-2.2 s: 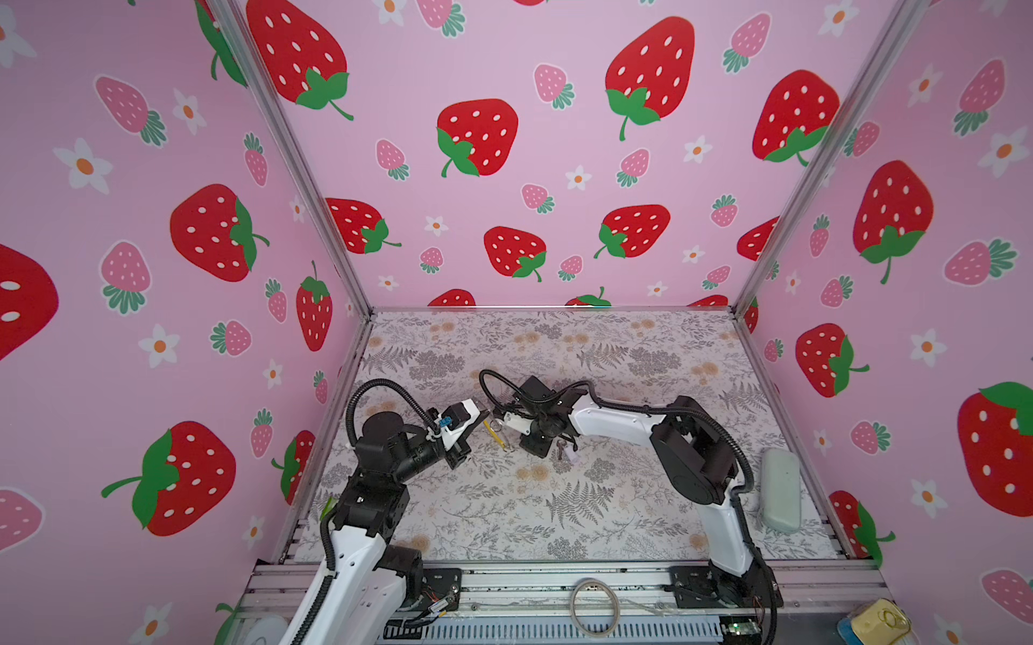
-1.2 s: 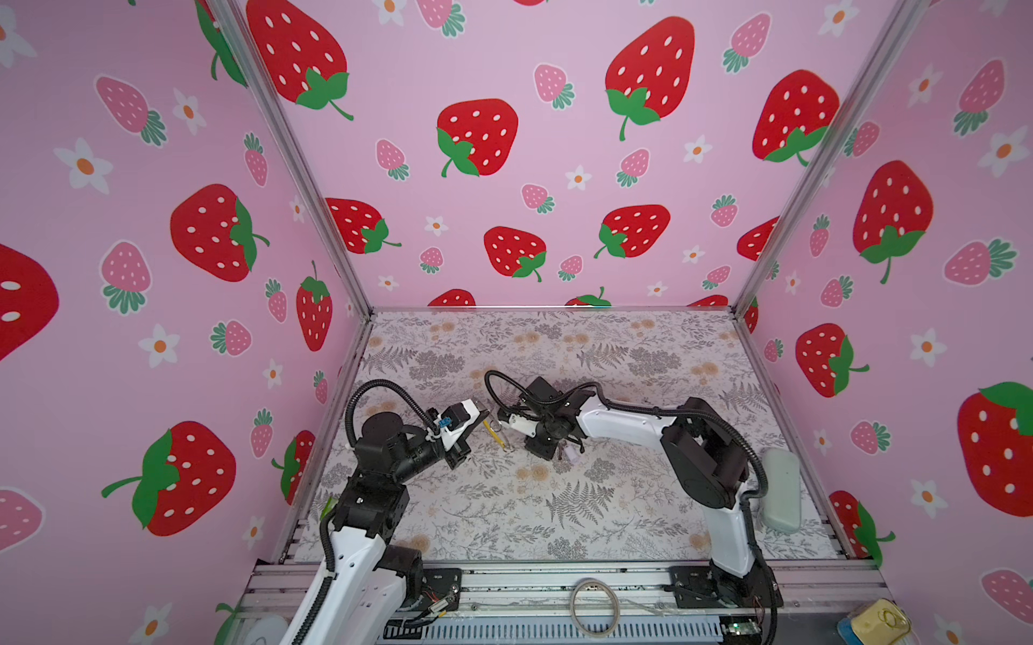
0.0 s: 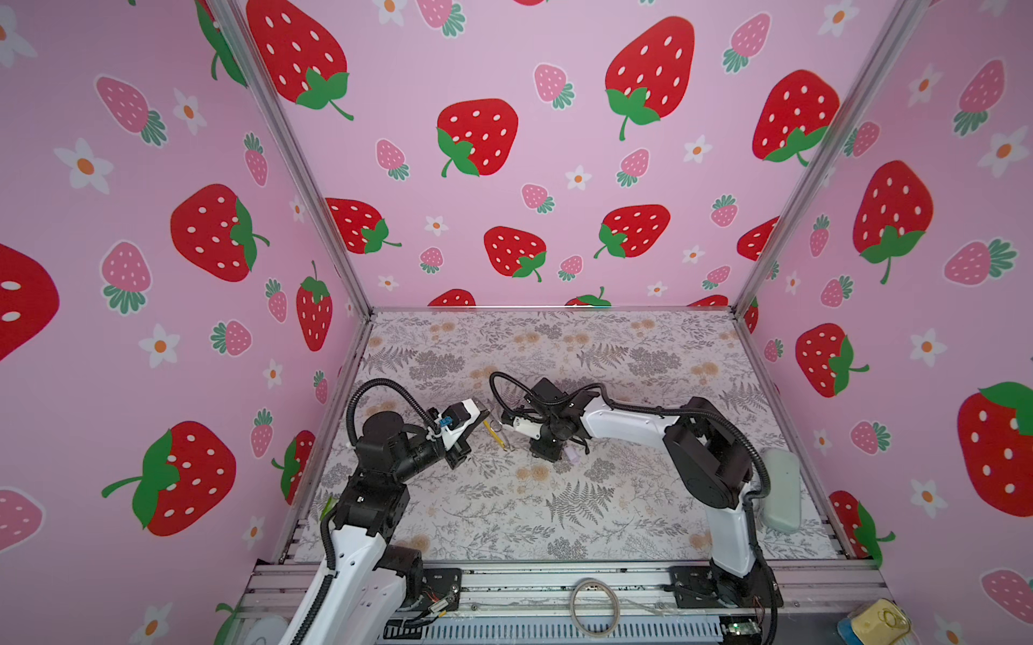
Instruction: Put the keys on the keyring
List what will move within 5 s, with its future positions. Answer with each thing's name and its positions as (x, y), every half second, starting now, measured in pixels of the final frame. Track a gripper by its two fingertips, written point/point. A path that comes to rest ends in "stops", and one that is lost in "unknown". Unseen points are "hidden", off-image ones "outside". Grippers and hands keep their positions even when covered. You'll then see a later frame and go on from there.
metal keyring with yellow sleeve: (496, 432) (499, 433) (518, 434) (534, 431) (541, 427) stops
robot's left gripper: (486, 413)/(486, 413) (489, 415)/(489, 415) (513, 415)/(513, 415) (533, 416)/(533, 416) (540, 410)/(540, 410) stops
robot's right gripper: (535, 447)/(535, 446) (545, 405)/(545, 405) (562, 376)/(562, 376) (565, 385)/(565, 385) (559, 399)/(559, 399) (557, 404)/(557, 404) (558, 406)/(558, 406) (558, 408)/(558, 408) stops

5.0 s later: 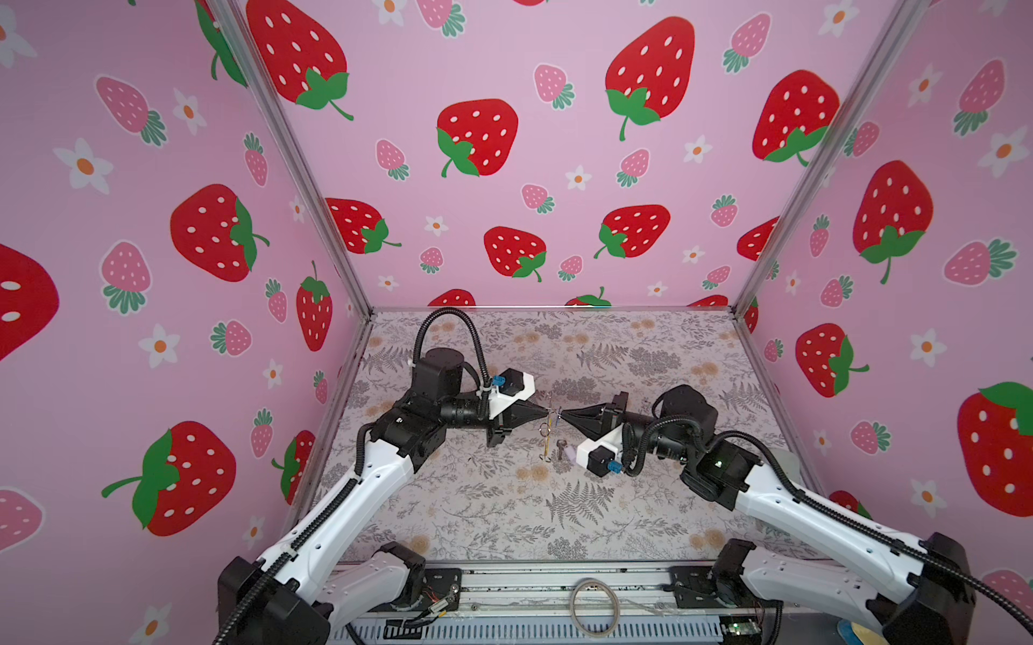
metal keyring with yellow sleeve: (547, 429) (548, 420) (549, 411) (555, 407) (558, 405) (558, 402) (561, 401) (564, 398) (568, 394) (569, 404) (570, 411)
key with blue head: (558, 416) (557, 409) (555, 403) (559, 400) (560, 400) (560, 402) (564, 400) (567, 396) (570, 391) (571, 401) (571, 405)
robot's left gripper: (546, 412)/(546, 412) (546, 404)/(546, 404) (548, 393)/(548, 393) (555, 387)/(555, 387) (555, 386)/(555, 386) (558, 386)/(558, 386) (560, 385)/(560, 385) (561, 382)/(561, 382) (561, 377)/(561, 377) (570, 390)/(570, 390) (573, 392)/(573, 392)
robot's right gripper: (562, 414)/(562, 414) (562, 409)/(562, 409) (560, 398)/(560, 398) (556, 413)/(560, 398) (583, 393)/(592, 374) (575, 380)/(579, 368) (568, 386)/(569, 379) (568, 382)/(568, 382) (562, 378)/(563, 376) (582, 377)/(586, 366) (577, 392)/(577, 383)

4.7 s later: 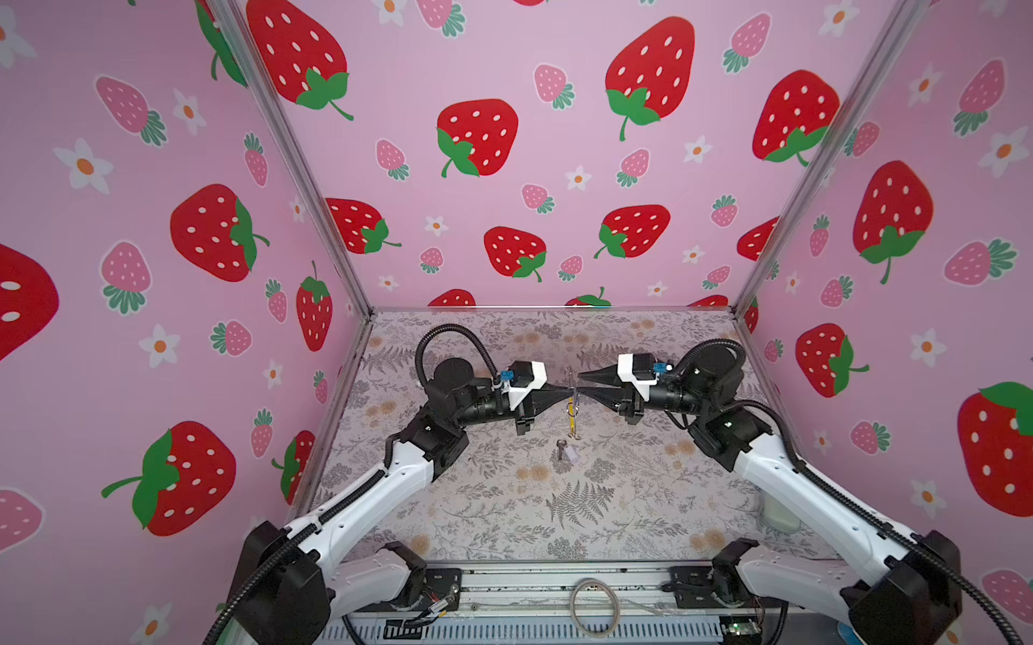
metal keyring with yellow sleeve: (571, 410) (570, 411) (575, 413) (569, 413) (565, 412) (565, 410) (566, 408) (562, 406) (565, 399) (572, 392) (576, 386)
key with blue head: (571, 406) (571, 405) (573, 406) (569, 405) (568, 405) (565, 403) (568, 402) (564, 399) (568, 394) (576, 390) (581, 383)
robot's left gripper: (572, 392)/(572, 392) (572, 391)/(572, 391) (571, 392)/(571, 392) (567, 384)/(568, 392) (563, 382)/(564, 396) (564, 378)/(565, 392) (567, 383)/(568, 389) (568, 385)/(568, 385) (572, 377)/(572, 377) (574, 372)/(574, 372) (576, 364)/(576, 364)

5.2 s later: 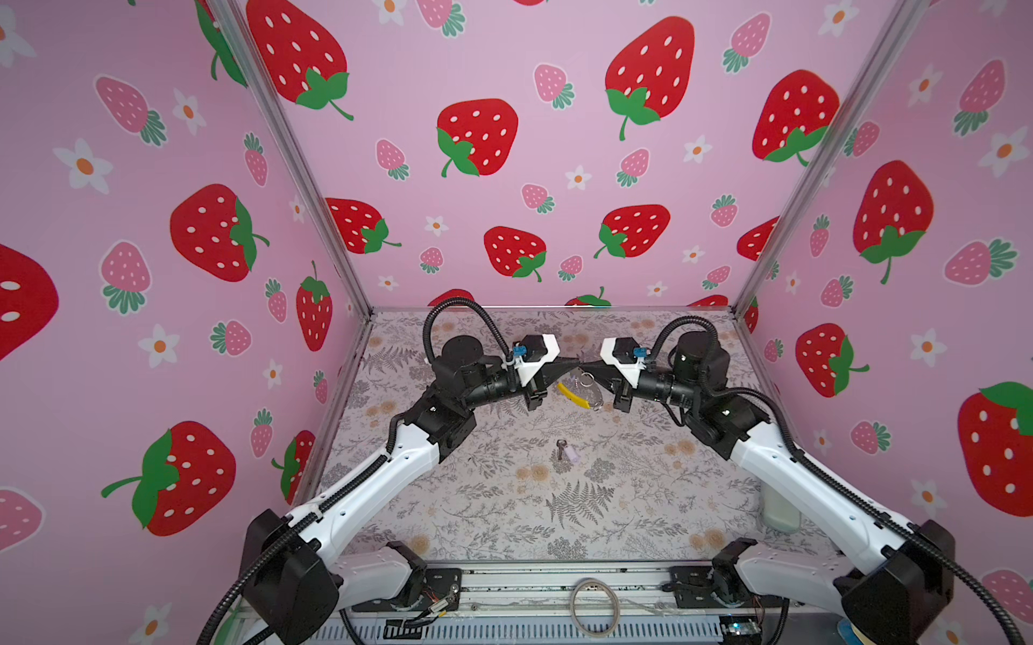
metal keyring with yellow sleeve: (578, 384) (576, 382) (581, 374) (585, 379) (581, 384) (581, 385) (582, 385) (573, 388) (568, 398) stops
key with blue head: (583, 381) (583, 377) (575, 368) (584, 378) (584, 382) (584, 384) (581, 382) (576, 382) (568, 392) stops
robot's left gripper: (579, 362)/(579, 362) (584, 355)/(584, 355) (579, 350)/(579, 350) (586, 361)/(586, 361) (588, 364)/(588, 364) (586, 364)/(586, 364) (585, 365)/(585, 366) (576, 355)/(577, 363) (570, 372)/(572, 382) stops
robot's right gripper: (577, 367)/(577, 367) (578, 363)/(580, 356) (602, 352)/(607, 344) (591, 365)/(593, 357) (590, 367)/(592, 357) (589, 367)/(589, 363) (589, 368)/(589, 368) (584, 368)/(584, 368) (573, 378)/(573, 378) stops

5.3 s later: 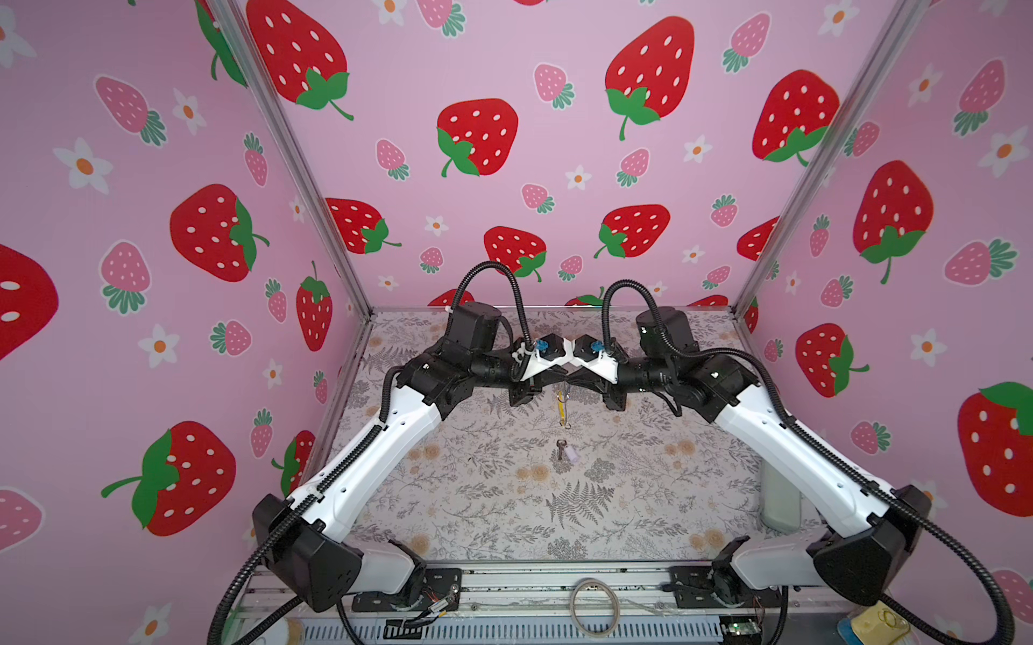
metal keyring with yellow sleeve: (562, 398) (561, 397) (561, 397) (564, 395) (566, 387) (576, 383) (576, 376) stops
key with blue head: (563, 393) (560, 393) (560, 392) (564, 389) (568, 383) (569, 378) stops
robot's left gripper: (567, 374)/(568, 378) (566, 374)/(568, 380) (569, 374)/(569, 377) (568, 370)/(568, 370) (570, 367)/(570, 367) (569, 358)/(569, 358) stops
robot's right gripper: (568, 380)/(568, 380) (568, 380)/(568, 380) (569, 379)/(569, 379) (570, 373)/(570, 373) (571, 375)/(575, 361) (579, 372)/(583, 360) (588, 360)/(591, 351) (582, 360)/(584, 355) stops

